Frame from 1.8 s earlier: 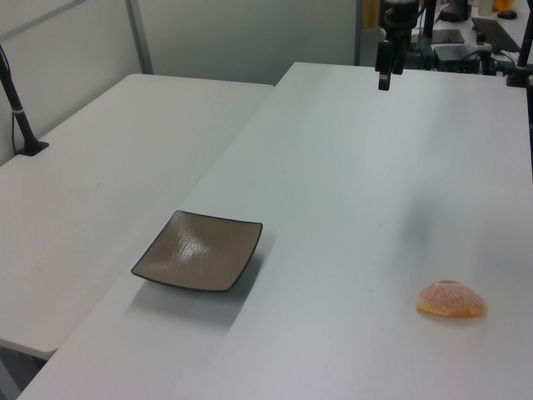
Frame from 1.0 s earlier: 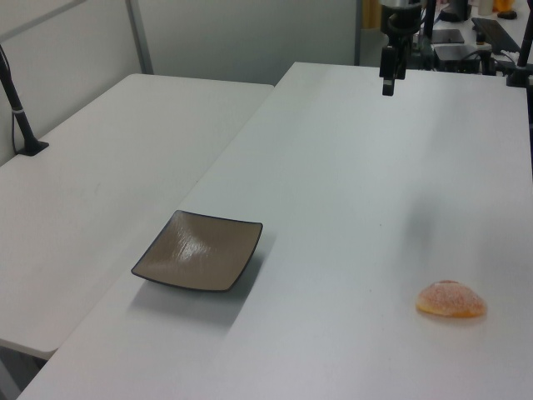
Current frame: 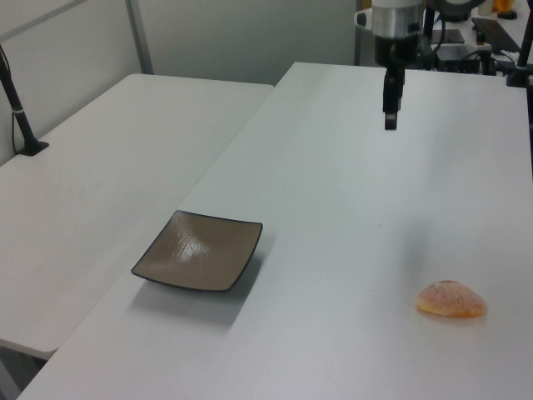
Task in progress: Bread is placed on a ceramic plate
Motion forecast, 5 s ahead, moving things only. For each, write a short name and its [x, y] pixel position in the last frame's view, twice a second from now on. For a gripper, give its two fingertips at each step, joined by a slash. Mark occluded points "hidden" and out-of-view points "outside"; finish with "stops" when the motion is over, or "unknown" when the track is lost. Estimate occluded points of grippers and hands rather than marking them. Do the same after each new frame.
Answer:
bread roll: [451, 300] [451, 300] [451, 300] [451, 300] [451, 300] [451, 300] [451, 300] [452, 304] [453, 307] [421, 283] [367, 254]
gripper: [395, 112]/[391, 131] [397, 141]/[397, 161] [399, 153]/[399, 174] [408, 193]/[408, 218] [437, 233]/[445, 264] [445, 265]/[457, 298] [444, 271]/[455, 304] [444, 286]/[453, 313] [448, 298]/[451, 307] [424, 279]/[426, 287] [371, 239]/[371, 246]

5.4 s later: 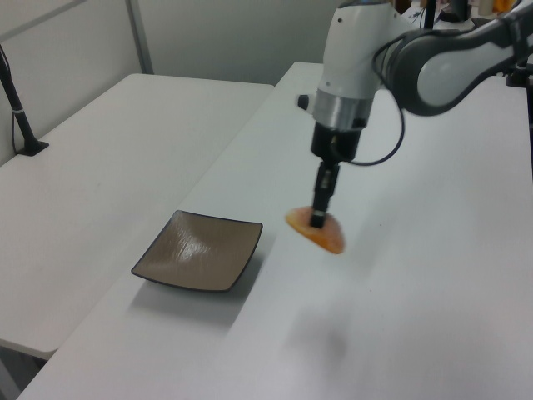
bread roll: [316, 229] [257, 239] [231, 231] [223, 241] [204, 253] [191, 256] stops
gripper: [318, 221]/[317, 227] [257, 240]/[252, 246] [236, 212]/[227, 214] [232, 232]/[218, 232] [242, 233]/[210, 234] [238, 217]/[207, 218] [283, 194]/[260, 212] [340, 170]/[333, 196] [379, 103]/[372, 126] [391, 80]/[378, 97] [385, 84]/[371, 99]

